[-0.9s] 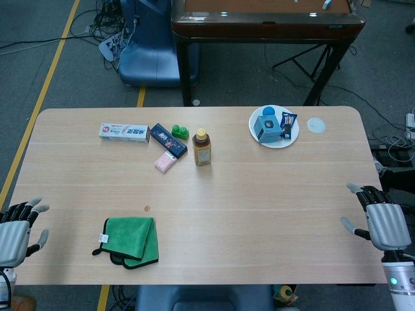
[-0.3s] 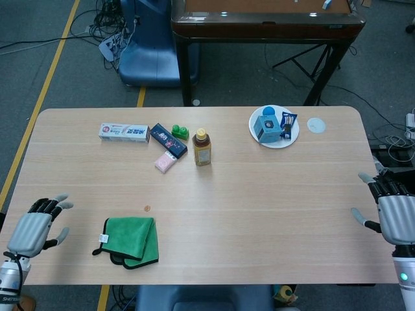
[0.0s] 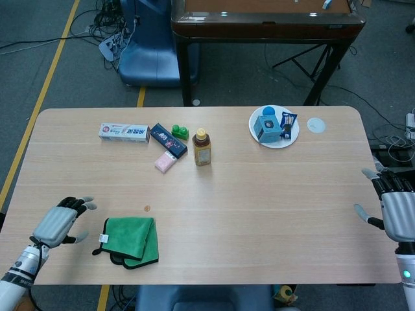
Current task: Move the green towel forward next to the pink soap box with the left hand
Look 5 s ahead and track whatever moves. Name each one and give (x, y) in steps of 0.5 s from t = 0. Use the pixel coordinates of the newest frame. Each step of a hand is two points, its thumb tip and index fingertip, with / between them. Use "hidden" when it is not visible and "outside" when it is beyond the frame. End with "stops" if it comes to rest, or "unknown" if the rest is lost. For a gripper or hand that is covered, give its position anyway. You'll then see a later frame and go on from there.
green towel: (130, 242) (130, 242) (130, 242) (131, 245) (132, 250) (136, 232) (141, 223) (151, 211) (137, 205) (130, 187) (135, 172)
left robot hand: (87, 233)/(96, 207) (108, 242)/(122, 214) (121, 247)/(138, 220) (129, 249)/(139, 230) (130, 249)/(131, 239) (132, 232)/(132, 224) (141, 220)/(141, 212) (151, 209)/(151, 200) (136, 201)/(134, 193) (125, 187)/(124, 178) (132, 173)/(129, 165)
right robot hand: (355, 205)/(363, 170) (359, 209)/(366, 173) (361, 210)/(370, 175) (365, 211)/(374, 175) (366, 210)/(376, 174) (367, 211)/(377, 175) (369, 213)/(379, 176) (372, 213)/(383, 177) (369, 212)/(380, 176) (369, 214)/(380, 178) (372, 217)/(383, 181)

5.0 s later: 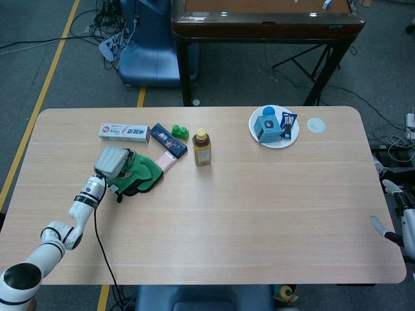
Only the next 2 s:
left robot hand: (132, 173)/(129, 165) (132, 172)/(137, 137) (118, 185)/(119, 149) (77, 210)/(69, 171) (57, 232)/(43, 193)
right robot hand: (372, 217)/(383, 181) (373, 217)/(385, 181) (367, 219)/(376, 184) (350, 223)/(354, 188) (334, 225)/(335, 190)

